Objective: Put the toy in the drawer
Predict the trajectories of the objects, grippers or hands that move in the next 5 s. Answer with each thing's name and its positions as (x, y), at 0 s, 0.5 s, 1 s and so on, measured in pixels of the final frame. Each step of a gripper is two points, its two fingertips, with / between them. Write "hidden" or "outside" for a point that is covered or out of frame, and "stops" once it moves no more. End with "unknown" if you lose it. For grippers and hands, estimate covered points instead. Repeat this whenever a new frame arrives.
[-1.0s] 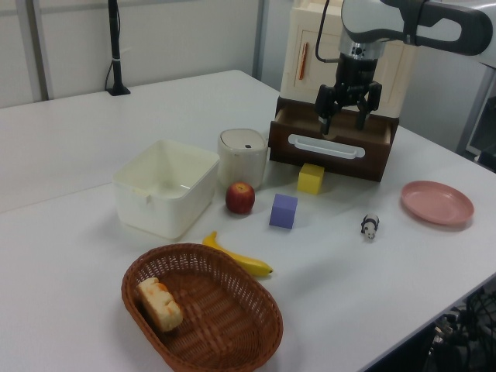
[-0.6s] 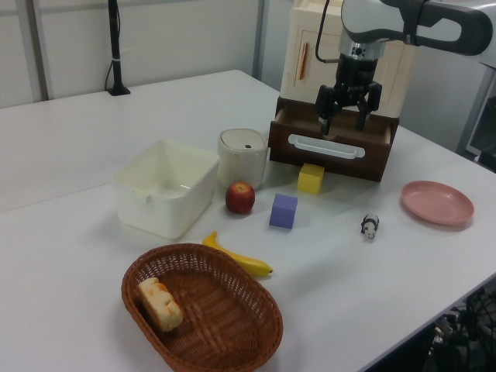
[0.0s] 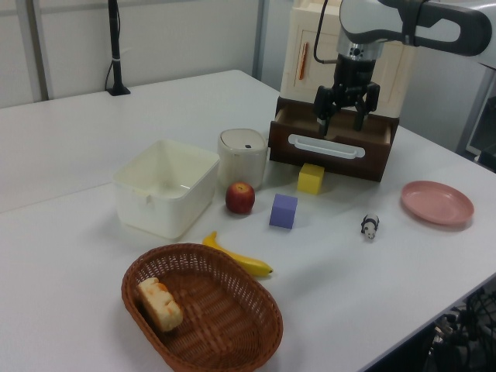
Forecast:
black and white toy animal: (370, 226) (370, 226) (370, 226) (370, 226) (370, 226) (370, 226) (371, 226) (371, 224) (368, 217) (351, 196) (330, 170)
gripper: (355, 130)/(324, 134) (360, 144)/(328, 150) (385, 168)/(348, 168) (395, 195)/(358, 195) (391, 208)/(356, 208) (388, 219)/(354, 221) (384, 220)/(360, 222) (380, 220)/(365, 221) (378, 217)/(363, 218) (355, 186)/(340, 186) (336, 170)/(321, 169)

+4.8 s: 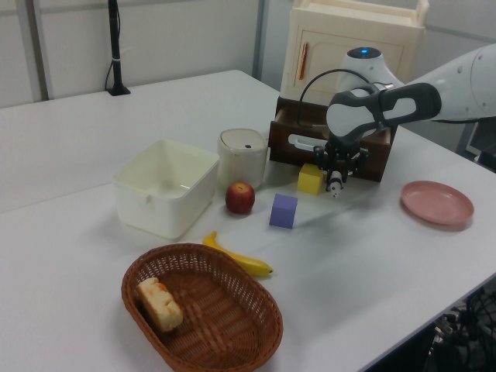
black and white toy animal: (336, 184) (323, 152) (321, 133) (342, 119) (365, 123) (373, 132) (371, 139) stops
gripper: (342, 179)/(328, 179) (330, 148)/(316, 145) (327, 132)/(313, 129) (349, 116)/(335, 111) (375, 119)/(362, 114) (375, 136)/(364, 132) (376, 136)/(364, 133) (385, 131)/(356, 120) (343, 111)/(311, 101) (328, 131)/(294, 136) (339, 130)/(308, 140)

